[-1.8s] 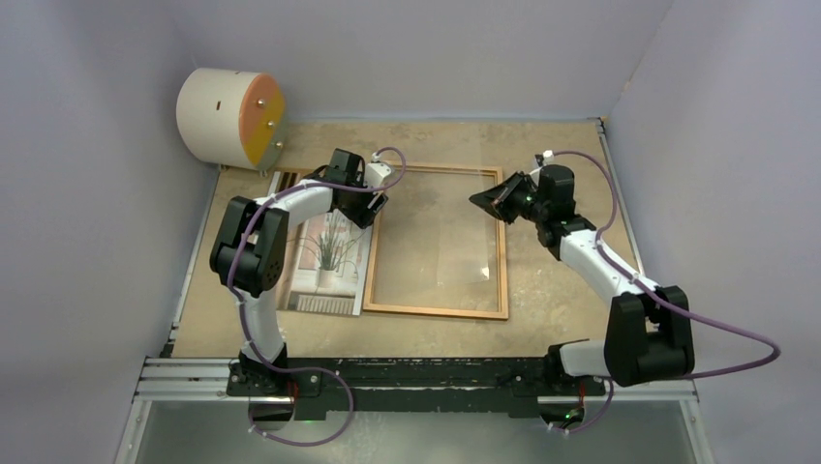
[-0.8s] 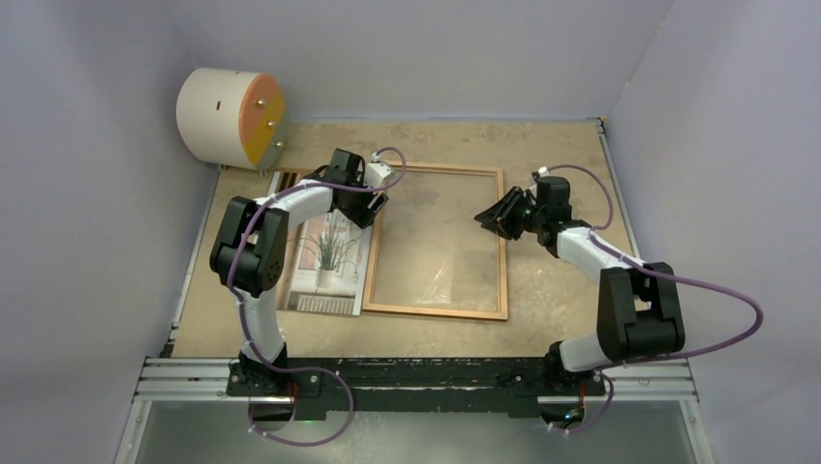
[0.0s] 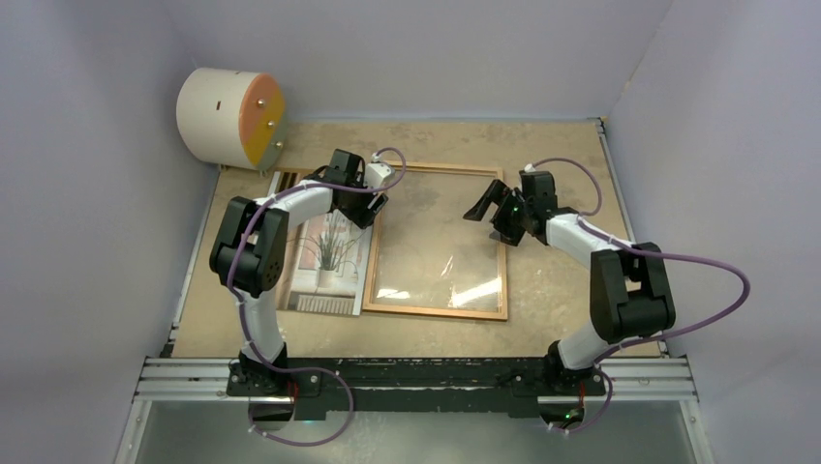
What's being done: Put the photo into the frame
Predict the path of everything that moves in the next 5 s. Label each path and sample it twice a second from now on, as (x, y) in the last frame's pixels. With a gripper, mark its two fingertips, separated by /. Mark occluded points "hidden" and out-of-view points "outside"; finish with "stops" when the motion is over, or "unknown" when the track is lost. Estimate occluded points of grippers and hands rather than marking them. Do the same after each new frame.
wooden picture frame: (439, 238) (439, 238) (439, 238) (439, 238) (441, 239) (444, 239) (449, 240) (462, 241) (464, 241) (474, 242) (482, 242)
clear glass pane: (439, 238) (439, 238) (439, 238) (439, 238) (441, 239) (444, 239) (449, 240) (462, 241) (464, 241) (474, 242) (482, 242)
robot's left gripper: (355, 208)/(372, 223) (355, 208)/(372, 223) (355, 208)/(372, 223) (355, 208)/(372, 223) (355, 208)/(372, 223) (356, 207)/(372, 223) (369, 204)/(384, 222) (361, 202)/(378, 219) (248, 196)/(274, 210) (236, 217)/(260, 231) (250, 215)/(273, 229)
robot's right gripper: (465, 217)/(489, 234) (469, 217)/(496, 232) (470, 219)/(497, 234) (469, 218)/(499, 230) (469, 213)/(500, 222) (467, 215)/(499, 225) (480, 203)/(510, 217) (435, 211)/(465, 220) (361, 225)/(389, 228) (375, 231)/(399, 236) (389, 225)/(411, 231)

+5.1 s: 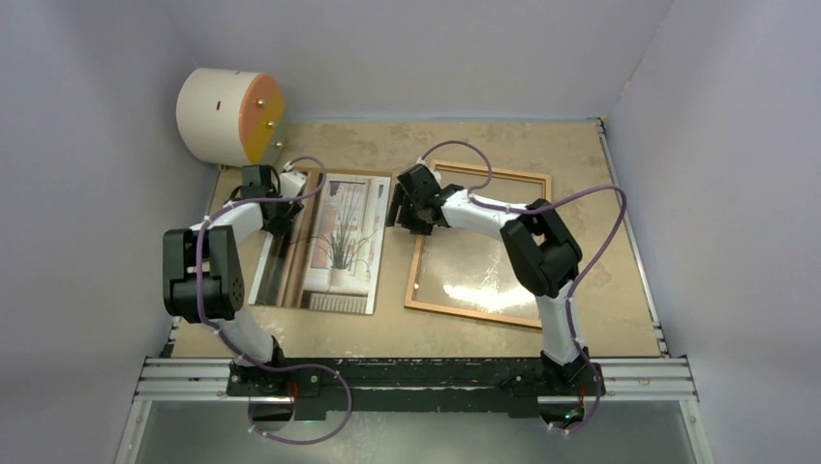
robot's left gripper: (257, 214)/(280, 229) (268, 218)/(289, 232) (239, 213)/(259, 224) (249, 217)/(268, 227) (255, 218)/(274, 230) stops
robot's right gripper: (389, 225)/(411, 231) (381, 220)/(402, 226) (378, 218)/(398, 225) (376, 218)/(394, 226) (376, 219)/(393, 226) (376, 225)/(393, 228) (365, 221)/(382, 221) (380, 246)/(397, 249) (375, 294)/(391, 297) (368, 321)/(384, 325) (363, 311)/(376, 314)

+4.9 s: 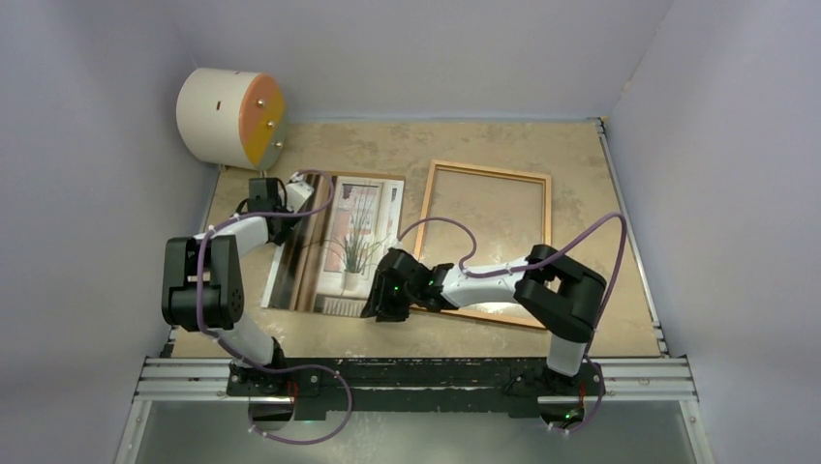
plant photo: (339, 244) (340, 244) (342, 244) (343, 244) (343, 244) (341, 245) (335, 248) (331, 248) (333, 245) (377, 220) (543, 128)
robot's left gripper: (261, 221)/(279, 234) (261, 221)/(279, 235) (259, 222)/(279, 236) (246, 208)/(270, 221) (262, 212)/(284, 224) (282, 207)/(301, 223) (286, 205)/(304, 222) (287, 205)/(305, 222) (290, 207)/(308, 223) (268, 196)/(294, 215) (267, 197)/(294, 216)
robot's right gripper: (363, 313)/(376, 316) (373, 296)/(387, 300) (386, 256)/(401, 260) (390, 207)/(409, 213) (385, 207)/(401, 216) (383, 211)/(397, 220) (382, 214)/(397, 221) (376, 215)/(391, 222) (371, 218)/(375, 220) (411, 190)/(411, 190) (542, 113)/(542, 113)

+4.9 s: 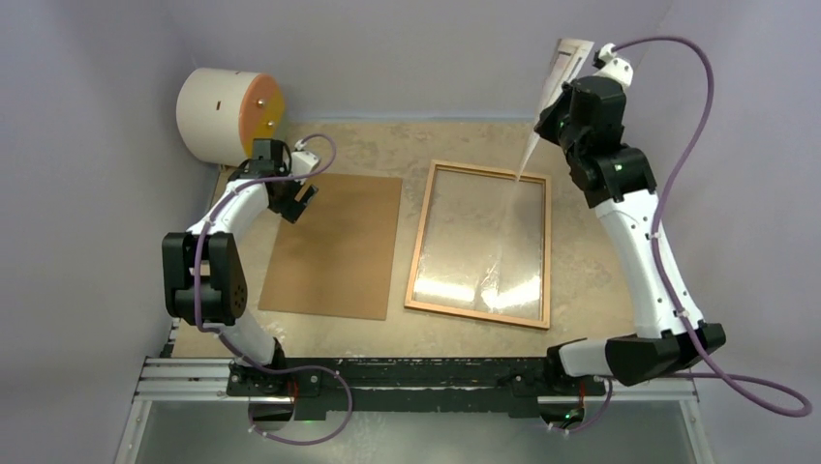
plant photo: (545, 113) (526, 237) (497, 254) (493, 251) (493, 250) (491, 249) (489, 247) (485, 244) stops
robot's left gripper: (267, 196)/(294, 215) (266, 204)/(294, 223) (267, 207)/(294, 226) (266, 206)/(293, 225) (265, 206)/(292, 225) (265, 206)/(292, 225) (264, 205)/(292, 225) (259, 207)/(287, 226) (255, 207)/(283, 227) (217, 212)/(248, 228) (231, 216)/(259, 232)
robot's right gripper: (543, 113)/(543, 113) (484, 189)/(484, 189) (475, 199)/(475, 199) (475, 195)/(475, 195) (471, 196)/(471, 196) (469, 201)/(469, 201) (456, 199)/(473, 204) (445, 199)/(477, 208) (437, 193)/(468, 203) (376, 219)/(408, 226) (376, 227)/(407, 237)

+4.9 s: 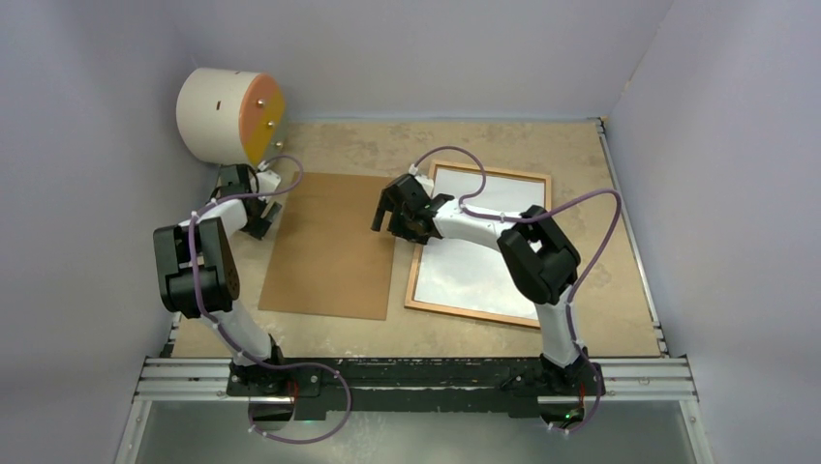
brown backing board: (336, 244) (339, 244) (335, 237) (332, 232) (337, 233) (363, 209) (376, 182) (365, 177) (353, 178) (360, 181) (359, 183)
robot's left gripper: (229, 217)/(257, 232) (256, 212)/(282, 230) (260, 213)/(284, 232) (265, 213)/(288, 233) (277, 219)/(301, 238) (294, 168)/(313, 201) (316, 208)/(320, 249) (316, 198)/(321, 221) (313, 191)/(314, 194) stops
robot's right gripper: (377, 228)/(408, 237) (369, 226)/(398, 238) (375, 224)/(396, 240) (356, 189)/(363, 206) (374, 215)/(374, 215) (393, 198)/(393, 198) (402, 176)/(402, 176) (395, 177)/(395, 177) (385, 171)/(396, 194) (403, 208)/(422, 182) (395, 222)/(406, 184)

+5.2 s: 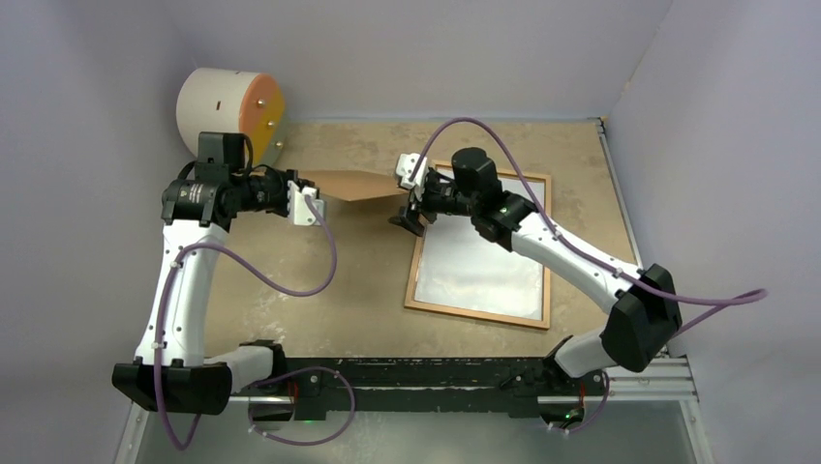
wooden picture frame: (484, 242) (484, 242) (484, 242) (484, 242) (484, 242) (484, 242) (484, 242) (483, 242) (458, 239) (433, 235) (431, 235)
plant photo: (484, 242) (484, 242) (484, 242) (484, 242) (484, 242) (484, 242) (484, 242) (483, 242) (458, 239) (433, 235) (431, 235)
brown backing board: (358, 183) (360, 180) (370, 159) (405, 161) (450, 193) (486, 197) (516, 187) (541, 179) (516, 178) (492, 177) (448, 199)
robot's left gripper: (315, 184)/(315, 187) (316, 175)/(316, 181) (288, 91)/(315, 134) (282, 104)/(313, 144) (303, 146)/(328, 180) (376, 179)/(394, 206) (402, 189)/(421, 209) (414, 199)/(430, 217) (408, 199)/(424, 218) (358, 201)/(376, 218) (325, 184)/(348, 204)
robot's right gripper: (389, 218)/(398, 186) (391, 189)/(392, 188) (394, 171)/(394, 171) (435, 157)/(435, 157) (486, 186)/(486, 186) (534, 186)/(534, 186) (572, 181)/(572, 181) (572, 180)/(572, 180) (568, 178)/(568, 178) (538, 177)/(538, 177) (486, 182)/(486, 182)

